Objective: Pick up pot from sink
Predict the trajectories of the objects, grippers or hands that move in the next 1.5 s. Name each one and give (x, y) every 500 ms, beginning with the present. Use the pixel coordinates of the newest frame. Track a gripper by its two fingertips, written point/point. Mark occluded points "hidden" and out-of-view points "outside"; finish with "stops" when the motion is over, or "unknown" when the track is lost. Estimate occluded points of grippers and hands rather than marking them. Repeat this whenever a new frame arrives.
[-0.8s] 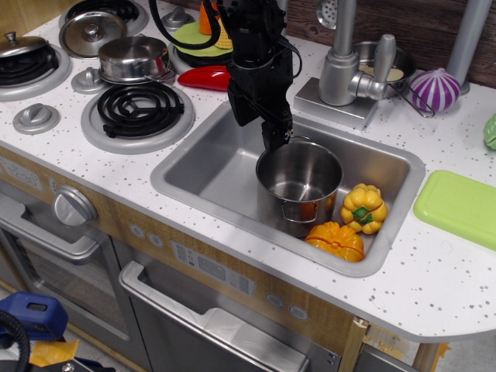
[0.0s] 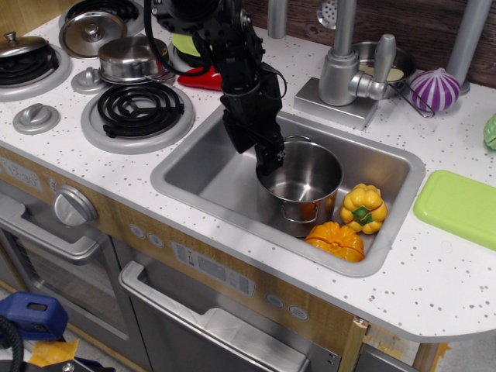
tall steel pot: (298, 187) (285, 176) (273, 162) (270, 139)
black robot gripper: (241, 151)/(267, 173) (247, 154)/(257, 162) (242, 134)/(250, 139) (243, 106)/(250, 111)

